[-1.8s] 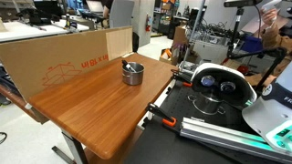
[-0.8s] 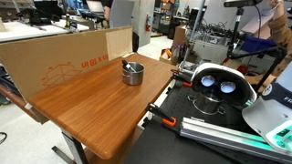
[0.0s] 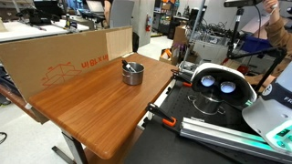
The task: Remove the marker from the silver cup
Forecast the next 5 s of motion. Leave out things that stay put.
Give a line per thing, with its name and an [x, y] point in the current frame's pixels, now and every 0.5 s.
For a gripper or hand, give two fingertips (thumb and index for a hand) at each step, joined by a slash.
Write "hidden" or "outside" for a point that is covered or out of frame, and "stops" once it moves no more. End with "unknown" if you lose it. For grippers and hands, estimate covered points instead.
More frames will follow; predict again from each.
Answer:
black and white marker: [130, 69] [130, 69] [130, 69] [130, 69] [130, 69] [130, 69] [130, 69] [131, 69] [131, 68] [132, 67] [133, 57]
human hand: [267, 1]/[264, 1] [262, 11]/[258, 10] [258, 21]/[253, 20] [253, 30]/[249, 29] [250, 38]/[246, 37] [250, 45]/[246, 44] [251, 51]/[247, 50] [252, 54]/[248, 54] [252, 53]/[247, 52] [250, 45]/[246, 44] [246, 34]/[242, 34]
gripper: outside [177, 7]/[168, 7] [163, 23]/[153, 29] [153, 30]/[143, 37] [143, 40]/[134, 48] [139, 47]/[130, 56] [136, 54]/[127, 63] [133, 58]/[125, 67] [131, 61]/[128, 64] [130, 61]/[128, 64] [129, 49]/[126, 51]

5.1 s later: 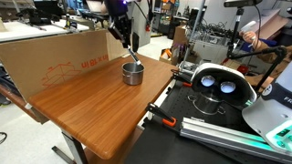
black and white marker: [133, 55] [143, 41] [147, 45] [149, 51] [149, 57] [149, 60] [148, 65] stops
human hand: [245, 33]/[241, 33] [242, 40]/[237, 41] [243, 48]/[238, 50] [243, 57]/[239, 59] [242, 65]/[238, 68] [243, 66]/[239, 69] [244, 66]/[240, 69] [246, 60]/[242, 62] [248, 54]/[244, 56] [252, 42]/[247, 42] [259, 29]/[254, 28]
gripper: [129, 45]/[126, 47] [140, 30]/[137, 31] [145, 36]/[143, 37] [146, 45]/[144, 46] [147, 52]/[144, 53] [146, 58]/[144, 59] [146, 56]/[142, 59] [147, 52]/[138, 58] [146, 50]/[137, 56] [140, 40]/[130, 45] [137, 27]/[126, 31]

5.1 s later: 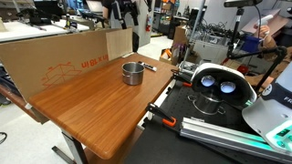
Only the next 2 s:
human hand: [261, 27]/[255, 26] [254, 46]/[249, 46] [255, 61]/[250, 63] [256, 68]/[251, 70] [255, 67]/[250, 69]

